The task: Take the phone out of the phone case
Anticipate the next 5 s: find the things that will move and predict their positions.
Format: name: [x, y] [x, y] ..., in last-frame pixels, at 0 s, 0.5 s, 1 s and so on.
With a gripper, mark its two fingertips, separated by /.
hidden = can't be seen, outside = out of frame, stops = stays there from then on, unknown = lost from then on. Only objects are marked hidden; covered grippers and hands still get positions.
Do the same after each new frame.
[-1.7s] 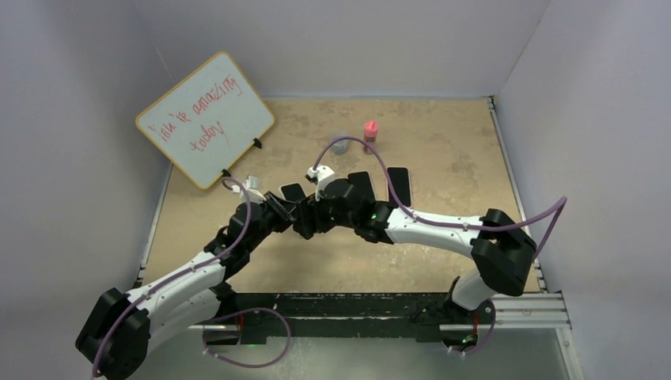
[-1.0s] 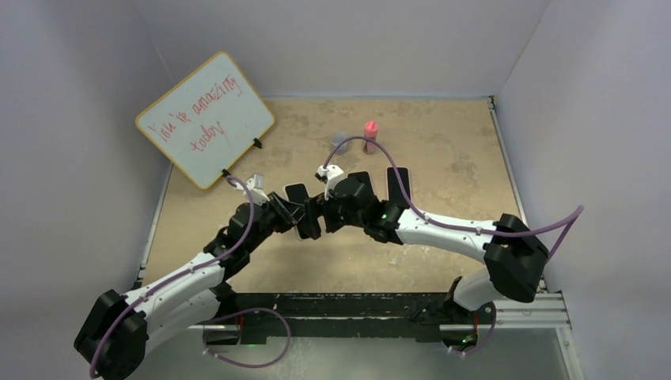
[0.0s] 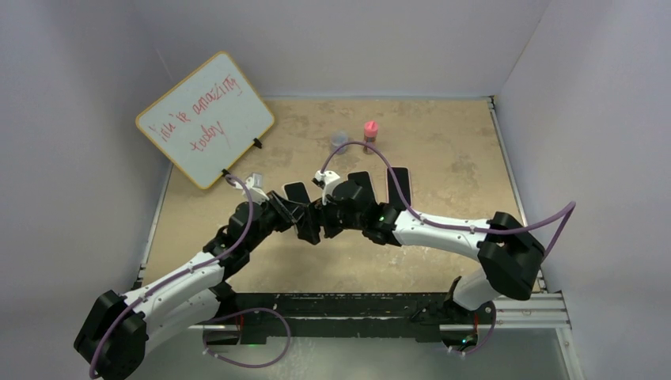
robot's left gripper: [305, 206]/[307, 205] [302, 210]/[304, 208] [300, 215]/[302, 213] [302, 219]/[309, 213] [295, 225]/[305, 218] [286, 229]/[300, 223] [282, 223]/[304, 220] [267, 214]/[290, 207] [246, 213]/[271, 205] [235, 210]/[260, 200] [237, 210]/[262, 200]
robot's right gripper: [301, 233]/[319, 222] [299, 235]/[316, 225] [297, 239]/[313, 230] [302, 242]/[317, 236] [314, 235]/[315, 234] [314, 231]/[325, 226] [323, 226]/[343, 216] [299, 228]/[324, 216] [293, 228]/[321, 218] [292, 229]/[320, 220] [296, 227]/[315, 222]

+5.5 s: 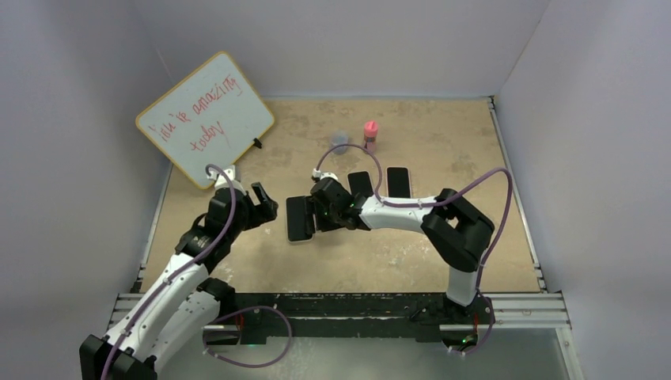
black phone: [299, 219] [299, 219] [299, 219] [299, 219] [299, 219] [299, 219] [305, 217] [312, 215] [315, 218] stops
light grey phone case: [299, 219] [299, 219] [299, 219] [299, 219] [299, 219] [299, 219] [305, 217] [312, 215] [315, 218] stops
robot's left gripper: [251, 211]/[275, 204] [252, 217]/[278, 210] [276, 219]/[305, 217] [287, 215]/[317, 214] [282, 218]/[312, 217] [289, 221]/[313, 219] [297, 220]/[320, 216] [304, 219]/[326, 215] [310, 221]/[330, 217] [308, 222]/[326, 217] [309, 228]/[327, 223]
robot's right gripper: [306, 229]/[324, 225] [299, 229]/[326, 220] [328, 219]/[356, 215] [339, 217]/[367, 214] [344, 217]/[371, 212] [338, 223]/[362, 215] [326, 232]/[342, 218] [319, 244]/[328, 230] [316, 243]/[321, 233] stops

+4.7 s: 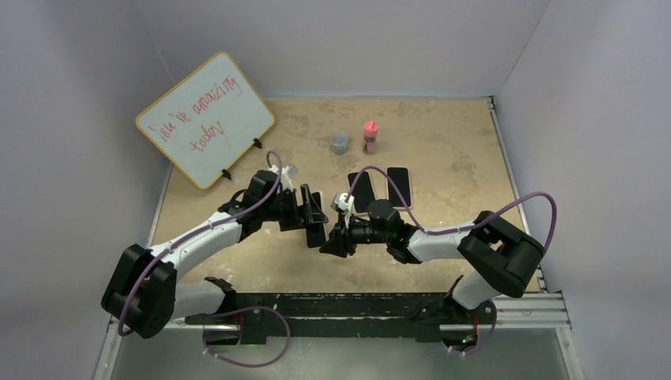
robot's right gripper: [319, 247]/[322, 241] [317, 248]/[320, 235] [316, 251]/[319, 236] [317, 250]/[319, 240] [317, 252]/[318, 239] [312, 244]/[317, 229] [312, 238]/[316, 227] stops

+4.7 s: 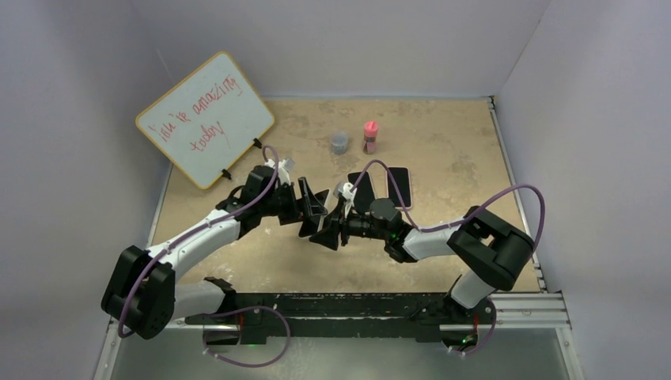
robot's left gripper: [309, 219]/[327, 213] [308, 218]/[326, 213] [307, 217]/[324, 213] [305, 222]/[321, 219] [315, 242]/[316, 242] [304, 236]/[312, 235] [297, 200]/[320, 211] [294, 196]/[312, 215] [297, 199]/[314, 218] [300, 206]/[315, 223] [312, 206]/[323, 217]
robot's right gripper: [310, 235]/[314, 224] [309, 235]/[314, 227] [312, 236]/[315, 229] [318, 242]/[320, 239] [326, 214]/[327, 213] [319, 216]/[327, 205] [339, 198]/[360, 187] [332, 196]/[351, 192] [331, 206]/[347, 205] [332, 206]/[342, 206] [331, 203]/[338, 204]

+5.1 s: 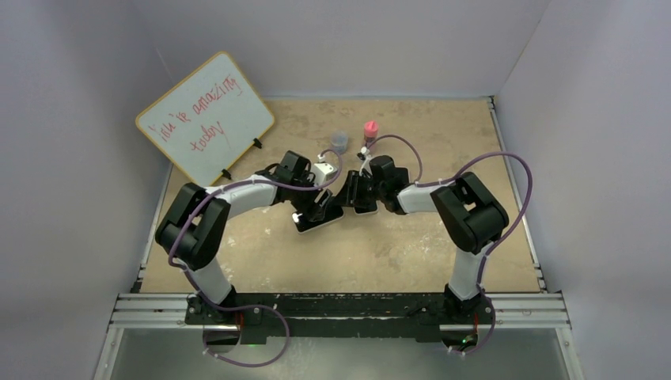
black phone: [318, 216] [316, 220] [316, 220] [316, 220] [316, 220] [315, 217] [314, 217] [311, 222] [311, 222] [310, 226] [307, 227]
light grey phone case: [318, 217] [316, 221] [316, 222] [316, 222] [316, 222] [316, 222] [315, 222] [312, 225] [311, 225] [310, 228] [308, 231]
robot's left gripper: [312, 206]/[324, 218] [311, 208]/[326, 222] [316, 193]/[332, 211] [326, 196]/[341, 216] [329, 198]/[343, 218] [331, 201]/[340, 215] [327, 200]/[337, 217] [323, 202]/[329, 223] [325, 203]/[330, 226] [323, 206]/[327, 230] [320, 206]/[326, 229]
robot's right gripper: [331, 202]/[338, 203] [320, 200]/[325, 201] [349, 191]/[369, 189] [364, 194]/[389, 192] [363, 193]/[388, 191] [361, 196]/[384, 192] [349, 202]/[367, 195] [343, 215]/[353, 202] [332, 215]/[338, 203] [327, 217]/[329, 212] [326, 214]/[328, 213]

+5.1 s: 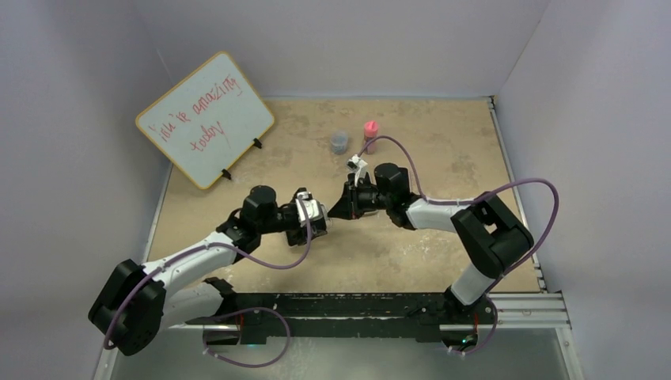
black phone: [307, 227] [315, 218] [309, 200] [274, 192] [253, 200] [248, 200] [249, 199] [255, 199] [256, 204] stops
robot's left gripper: [322, 207]/[327, 230] [331, 203]/[336, 227] [318, 169]/[332, 187] [268, 169]/[289, 175] [246, 181]/[267, 184] [242, 184]/[262, 184] [241, 178]/[261, 179] [247, 180]/[269, 182] [249, 185]/[272, 187] [244, 181]/[271, 183] [274, 177]/[301, 187]
robot's right gripper: [327, 214]/[329, 213] [326, 218]/[328, 217] [329, 212]/[340, 207] [345, 198]/[368, 189] [360, 201]/[385, 195] [363, 197]/[389, 192] stops

